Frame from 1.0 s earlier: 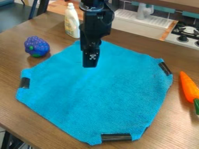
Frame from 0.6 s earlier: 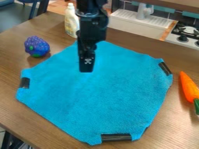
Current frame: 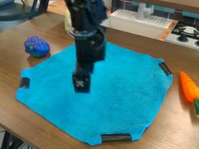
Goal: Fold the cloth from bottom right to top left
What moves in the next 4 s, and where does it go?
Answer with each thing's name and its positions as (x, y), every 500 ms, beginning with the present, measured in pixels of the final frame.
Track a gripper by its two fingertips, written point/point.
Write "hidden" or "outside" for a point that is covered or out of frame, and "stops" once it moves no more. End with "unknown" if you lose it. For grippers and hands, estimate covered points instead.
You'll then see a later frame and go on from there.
blue cloth with taped corners: (96, 89) (96, 89) (97, 89) (97, 90) (97, 92) (97, 93) (97, 90) (96, 81) (95, 75)
black robot gripper: (82, 92)/(83, 78) (106, 128)/(106, 113) (124, 148)/(122, 138) (130, 148)/(128, 140) (120, 138)/(120, 133) (109, 111)/(109, 107) (105, 83)/(105, 80) (106, 60)/(106, 57) (106, 52)/(106, 49)

